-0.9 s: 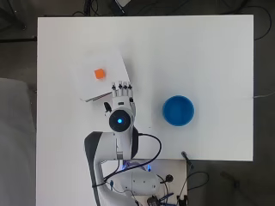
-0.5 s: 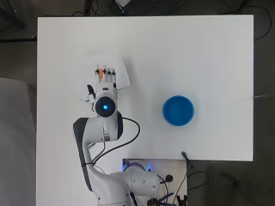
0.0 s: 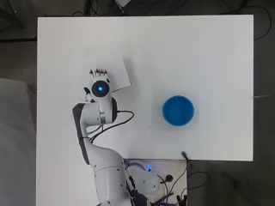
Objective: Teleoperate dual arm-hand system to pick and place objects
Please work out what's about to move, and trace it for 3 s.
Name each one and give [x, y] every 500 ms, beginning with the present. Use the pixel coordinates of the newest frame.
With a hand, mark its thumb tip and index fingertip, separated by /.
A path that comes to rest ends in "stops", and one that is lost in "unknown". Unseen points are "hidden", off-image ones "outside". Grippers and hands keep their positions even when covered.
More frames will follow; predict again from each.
orange cube: [100, 74] hidden [101, 76] [141, 85] [170, 98] [173, 104] hidden
white paper sheet: [101, 75] [100, 81] stops
five-fingered robot hand: [85, 88]/[91, 70] [90, 83]/[92, 73] [94, 79]/[95, 69] [135, 86]/[140, 78] [165, 97]/[172, 91] [167, 102]/[177, 95] [157, 96]/[179, 87]

